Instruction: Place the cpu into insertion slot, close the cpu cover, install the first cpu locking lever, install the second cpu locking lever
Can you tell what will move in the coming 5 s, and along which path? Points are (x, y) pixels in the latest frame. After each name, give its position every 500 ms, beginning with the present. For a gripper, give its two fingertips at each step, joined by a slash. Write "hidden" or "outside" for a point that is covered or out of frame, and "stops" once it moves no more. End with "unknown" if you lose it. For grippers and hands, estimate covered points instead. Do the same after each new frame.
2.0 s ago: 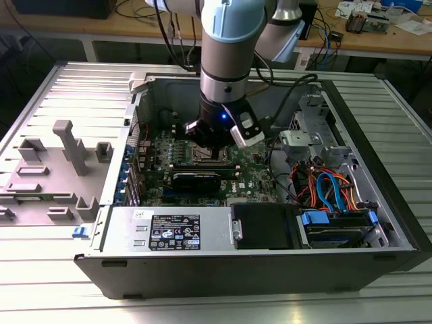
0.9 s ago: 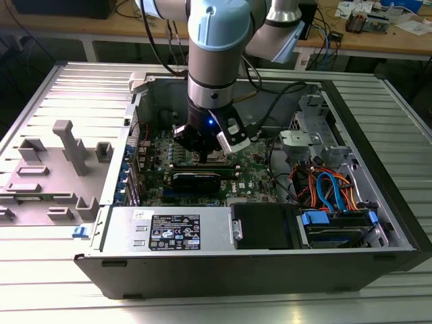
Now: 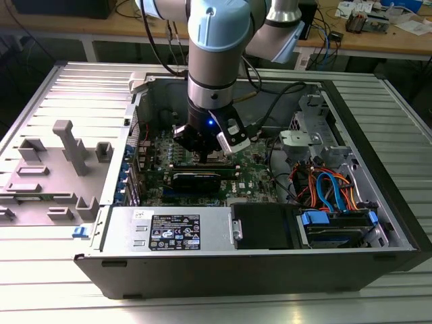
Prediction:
gripper: (203, 160)/(203, 160) (203, 160)/(203, 160) (203, 160)/(203, 160) (203, 159)/(203, 159) (202, 160)/(201, 160) (198, 160)/(198, 160) (197, 160)/(197, 160) (194, 161)/(194, 161) stops

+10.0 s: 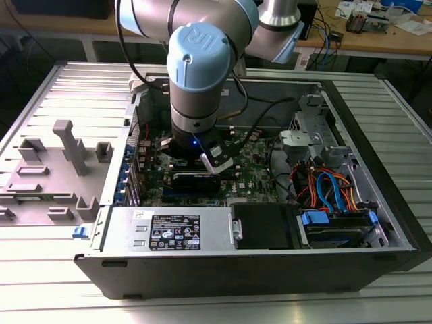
gripper: (191, 164)/(191, 164) (191, 164)/(191, 164) (190, 163)/(190, 163) (190, 161)/(190, 162) (189, 160)/(189, 160) (189, 160)/(189, 160) (189, 161)/(188, 161) (189, 159)/(188, 159) (189, 157)/(188, 157) (189, 153)/(188, 153) (189, 152)/(188, 152)

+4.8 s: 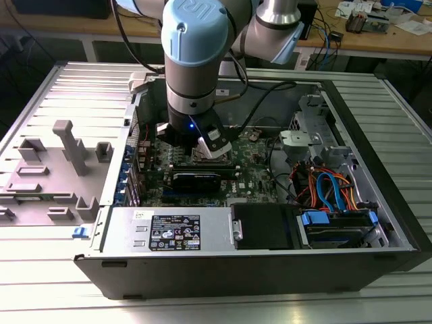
gripper: (189, 152)/(188, 152) (189, 152)/(188, 152) (189, 152)/(188, 152) (189, 152)/(188, 152) (188, 150)/(188, 150) (188, 147)/(188, 147) (191, 148)/(190, 148) (191, 144)/(190, 144) (198, 144)/(198, 144) (202, 148)/(202, 148) (202, 152)/(201, 152)

